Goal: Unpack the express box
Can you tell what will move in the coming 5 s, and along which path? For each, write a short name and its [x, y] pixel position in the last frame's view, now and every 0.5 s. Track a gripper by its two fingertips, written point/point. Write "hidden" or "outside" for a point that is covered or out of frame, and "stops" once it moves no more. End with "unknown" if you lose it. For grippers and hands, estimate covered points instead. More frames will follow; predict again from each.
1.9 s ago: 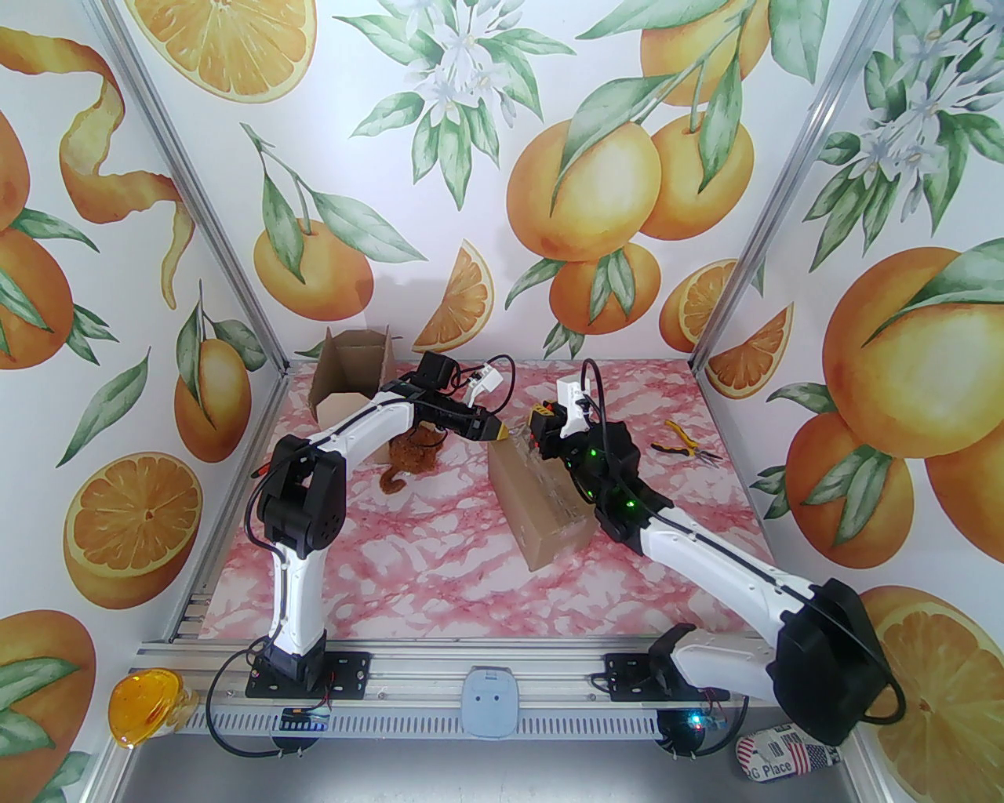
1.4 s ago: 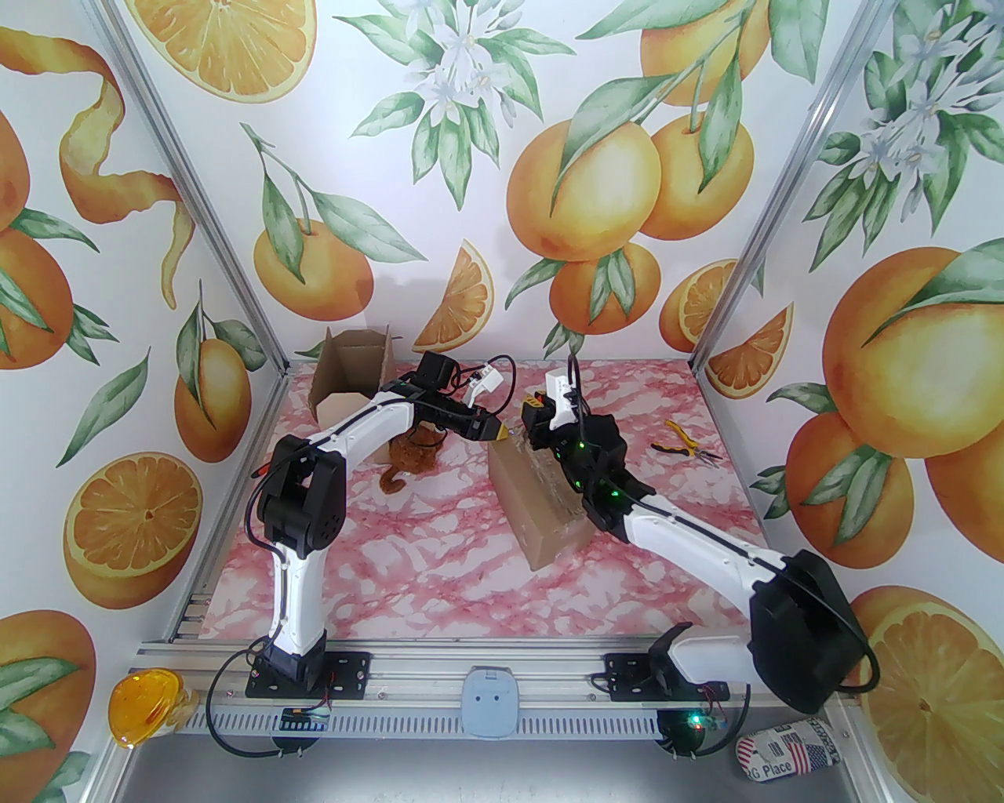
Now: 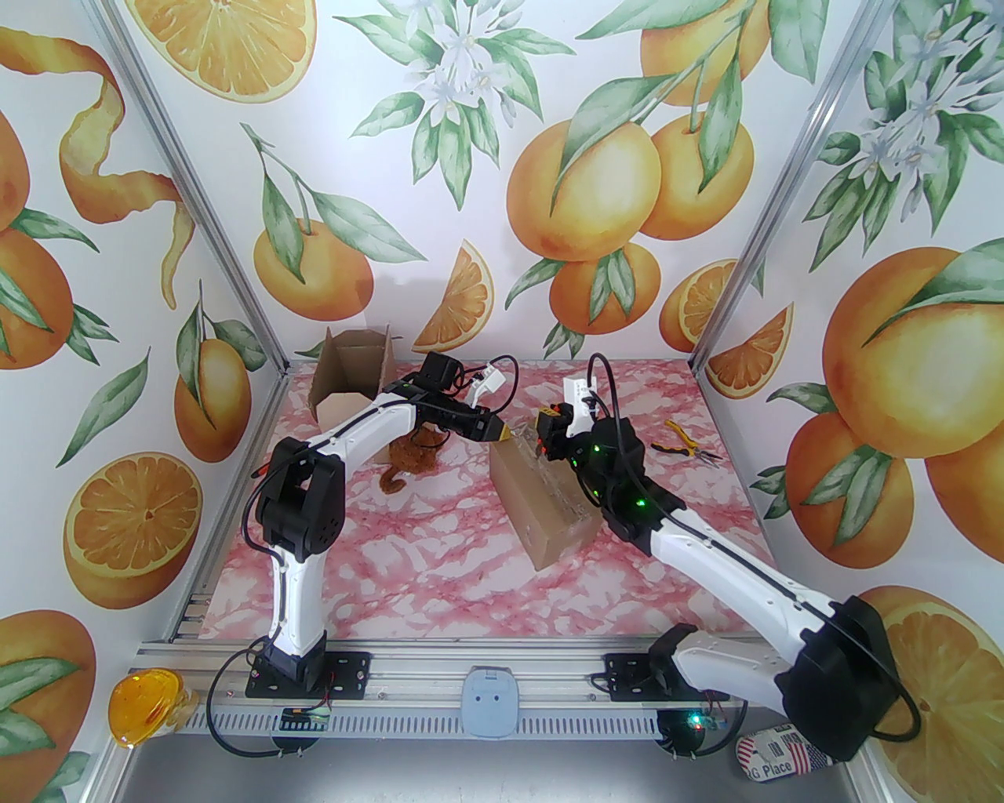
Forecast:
red and black utility knife: [544, 431] [552, 441] [562, 453] [572, 465] [582, 478] [590, 484] [599, 491] [605, 496] [613, 499] [625, 500] [638, 507]
right gripper: [540, 422]/[547, 423] [547, 430]/[555, 433] [556, 442]/[564, 446] [565, 456]/[573, 460] [574, 470]/[582, 473] [581, 476]/[589, 480] [590, 486]/[598, 489] [596, 492]/[604, 494] [602, 496]/[610, 499] [614, 499]/[621, 502] [626, 506]/[634, 506]

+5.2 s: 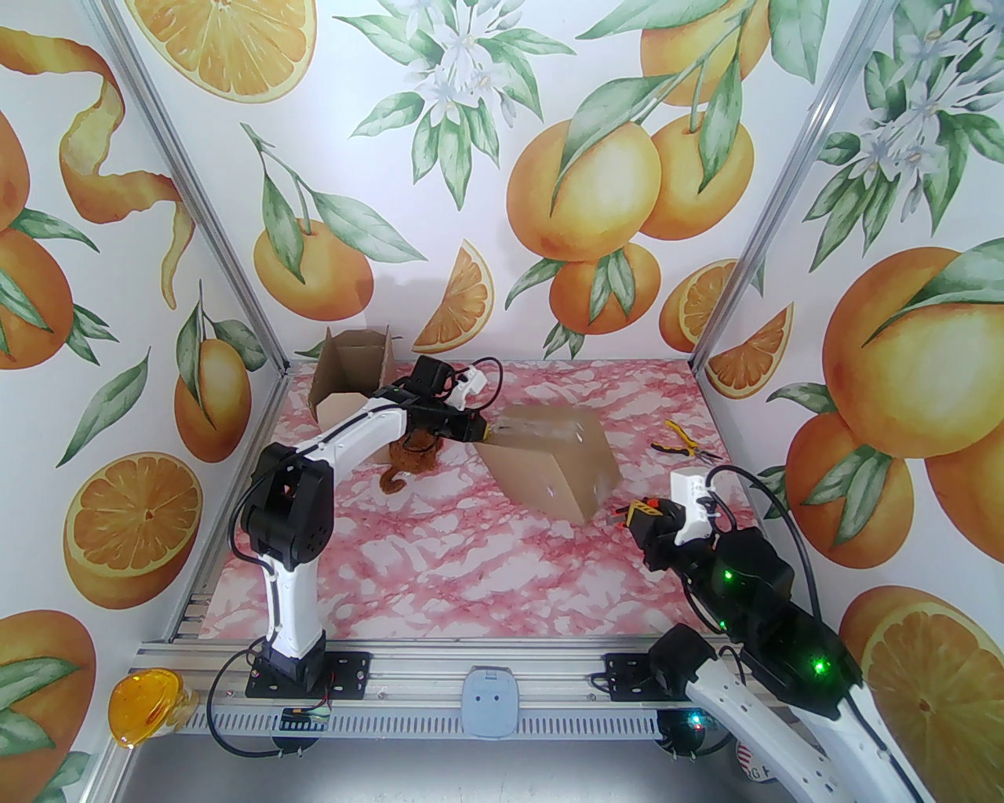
taped cardboard box: [551, 461] [549, 453] [547, 444] [558, 438] [576, 444] [577, 449] [573, 449] [536, 454] [522, 455] [507, 454] [498, 462]
red and black utility knife: [645, 511] [653, 492] [662, 473] [667, 464] [675, 463] [673, 464] [662, 464] [614, 466] [611, 470] [585, 468] [585, 457]
left gripper: [491, 434]/[493, 428] [498, 425]/[499, 418] [504, 415]/[506, 409] [531, 407]/[534, 401] [570, 417]/[573, 411] [578, 425]/[581, 419] [574, 427]/[577, 420] [508, 415]/[511, 409] [488, 421]/[491, 415] [475, 442]/[477, 435] [489, 441]/[491, 434]
right gripper: [632, 510]/[640, 508] [642, 492]/[650, 490] [652, 474]/[660, 472] [658, 465]/[666, 462] [668, 460]/[676, 458] [666, 459]/[674, 458] [654, 458]/[664, 458] [606, 464]/[615, 463] [605, 466]/[614, 465] [578, 463]/[588, 463] [578, 456]/[586, 453]

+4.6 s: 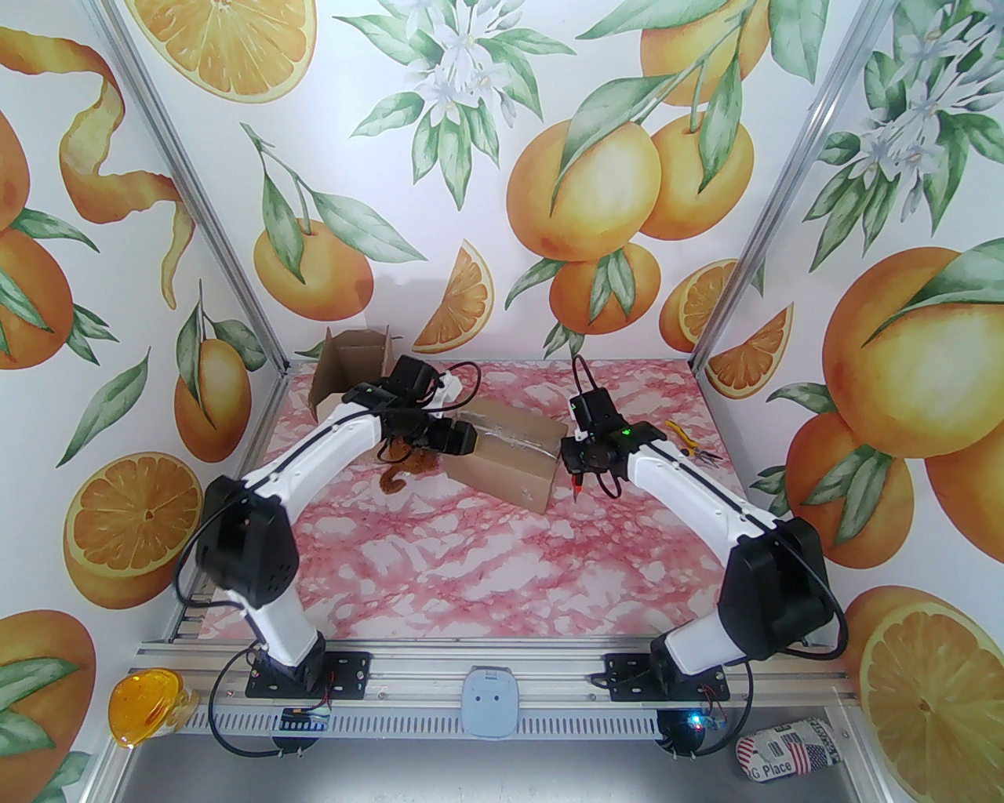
taped cardboard box: [504, 453] [497, 464] [489, 475] [489, 475] [489, 475] [489, 475] [489, 475] [489, 475] [489, 475] [479, 475] [475, 480]
red and black utility knife: [577, 467] [587, 454] [596, 441] [599, 438] [595, 442] [591, 445] [591, 448] [590, 449] [590, 450] [573, 441] [571, 443]
left gripper: [472, 447]/[474, 439] [493, 440]/[496, 433] [515, 433]/[518, 427] [525, 447]/[529, 441] [525, 452]/[529, 445] [525, 452]/[529, 445] [525, 452]/[529, 445] [525, 452]/[529, 445] [524, 450]/[527, 444] [512, 453]/[516, 447] [508, 457]/[512, 451]
right gripper: [571, 463]/[580, 463] [580, 455]/[587, 450] [588, 447]/[595, 438] [593, 442]/[599, 431] [590, 447]/[596, 436] [587, 450]/[594, 439] [589, 453]/[596, 440] [588, 453]/[595, 441] [588, 455]/[595, 442] [574, 444]/[580, 431] [573, 446]/[578, 434]

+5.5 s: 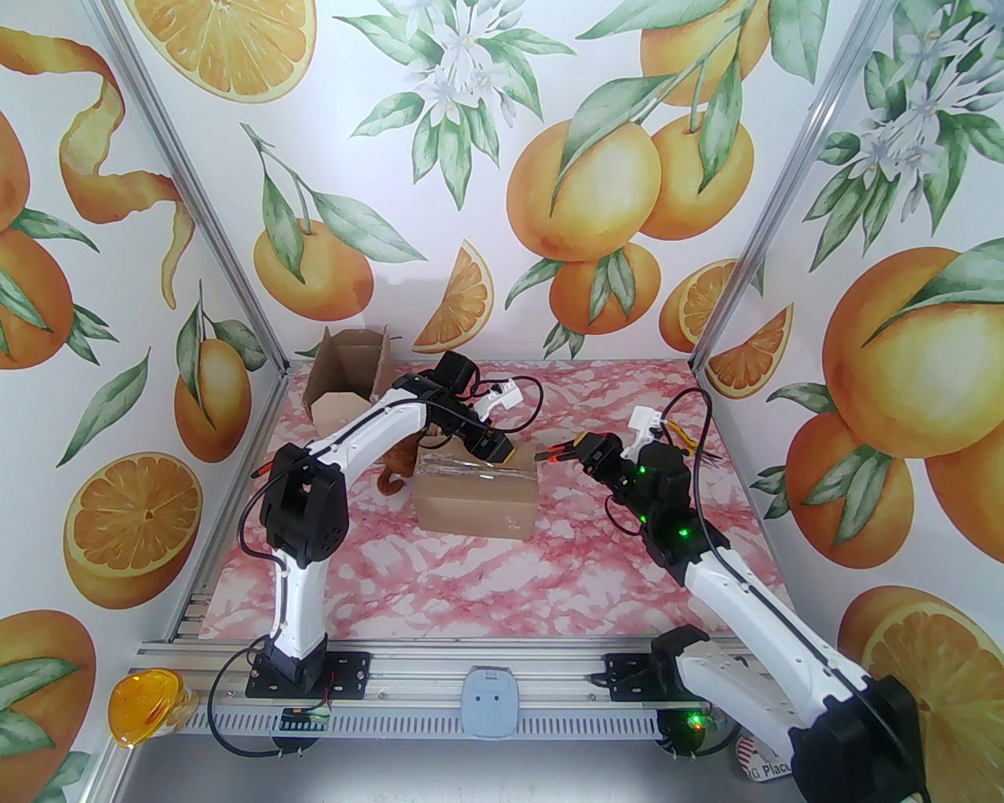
red and black utility knife: [573, 450] [569, 452] [569, 450] [569, 450] [575, 452] [578, 454] [579, 455] [582, 458] [587, 461] [588, 461] [583, 471]
left gripper: [510, 460]/[515, 453] [502, 467]/[507, 455] [510, 508]/[502, 441] [514, 521]/[509, 455] [510, 518]/[503, 456] [511, 511]/[501, 453] [513, 508]/[502, 452] [515, 510]/[504, 453] [516, 510]/[505, 453] [516, 510]/[505, 453] [509, 499]/[496, 445]
right gripper: [573, 453]/[577, 441] [569, 453]/[576, 441] [569, 452]/[574, 439] [569, 452]/[574, 439] [574, 455]/[578, 442] [577, 457]/[581, 445] [577, 460]/[582, 447] [580, 463]/[584, 450] [585, 464]/[588, 452] [587, 464]/[590, 452] [583, 474]/[585, 462]

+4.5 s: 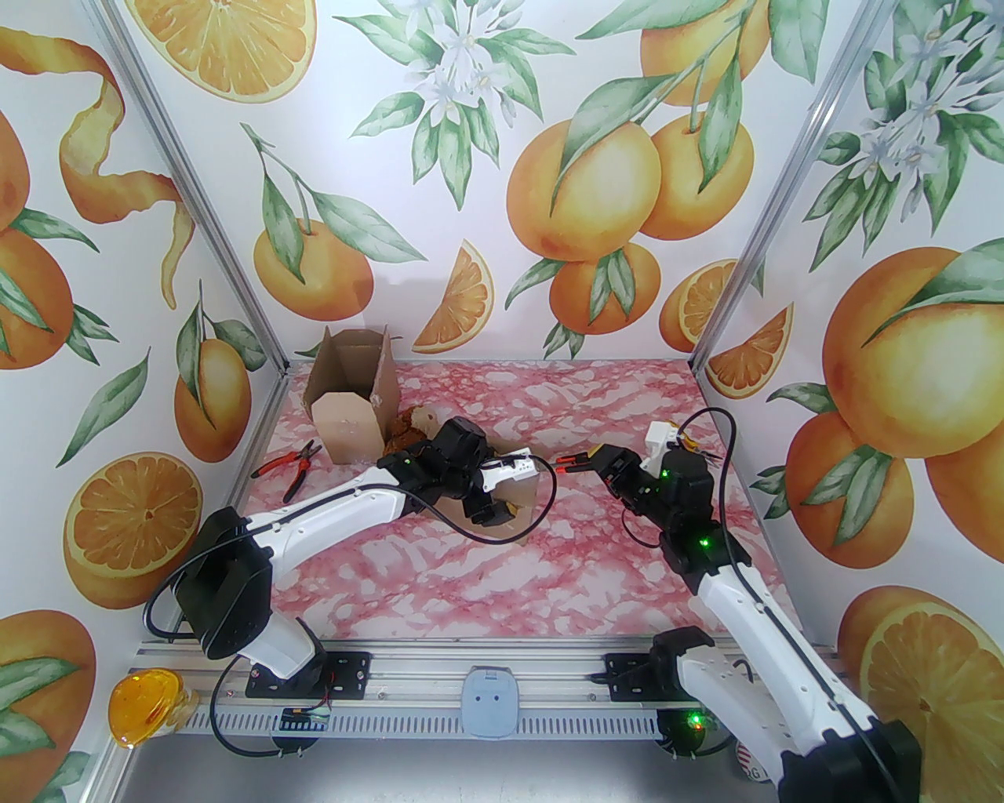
taped cardboard box: [479, 478] [472, 476] [471, 481] [476, 490] [482, 500] stops
left gripper: [516, 510]/[505, 453] [509, 499]/[496, 445] [509, 499]/[495, 446] [511, 510]/[499, 454] [509, 523]/[504, 462] [511, 531]/[508, 468] stops

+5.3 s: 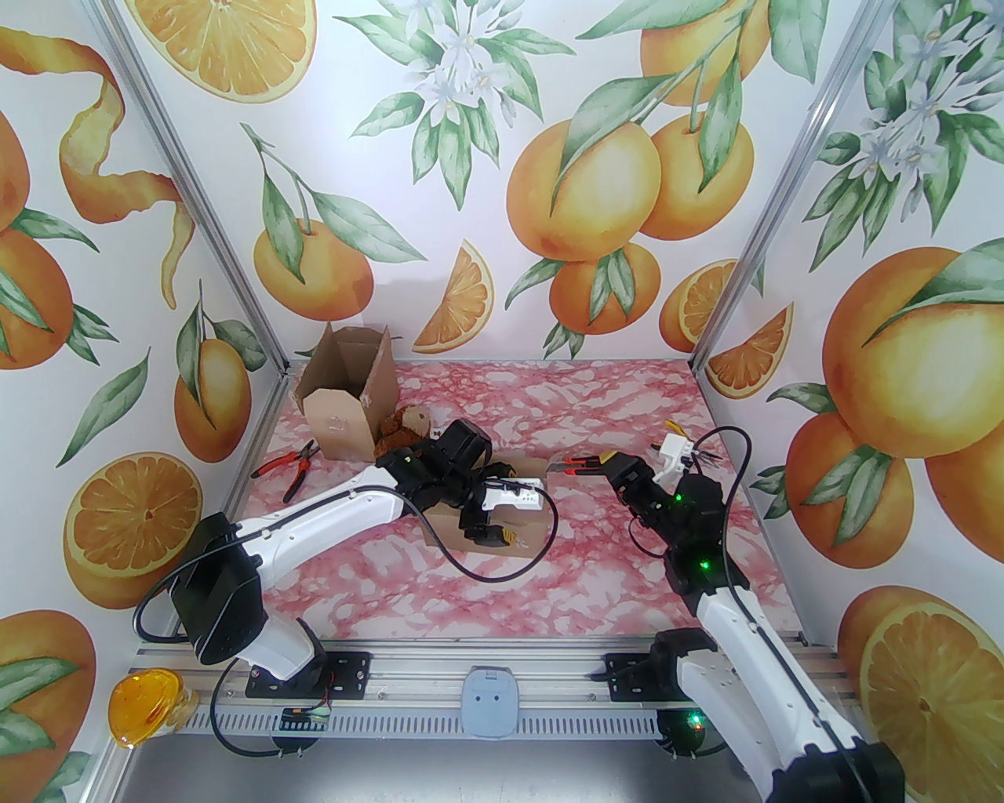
taped cardboard box: [485, 503] [483, 502] [483, 502] [481, 488] [483, 479] [485, 472] [483, 466] [485, 462] [484, 451] [476, 449] [467, 450]
red and black utility knife: [593, 466] [591, 466] [590, 467] [585, 470] [582, 467] [580, 464] [578, 462] [582, 461] [576, 461] [564, 462] [550, 463]
left gripper: [515, 538]/[511, 472] [513, 536]/[511, 472] [513, 536]/[511, 472] [508, 522]/[505, 462] [511, 513]/[507, 456] [518, 505]/[510, 451] [519, 498]/[509, 445] [523, 491]/[511, 441] [528, 477]/[514, 432] [523, 475]/[511, 428] [517, 476]/[506, 426]
right gripper: [599, 470]/[601, 458] [598, 470]/[599, 458] [598, 472]/[598, 460] [594, 475]/[593, 462] [592, 473]/[590, 459] [591, 469]/[588, 456] [589, 466]/[586, 454] [593, 466]/[590, 453] [581, 471]/[583, 459] [569, 472]/[572, 462] [558, 472]/[561, 462]

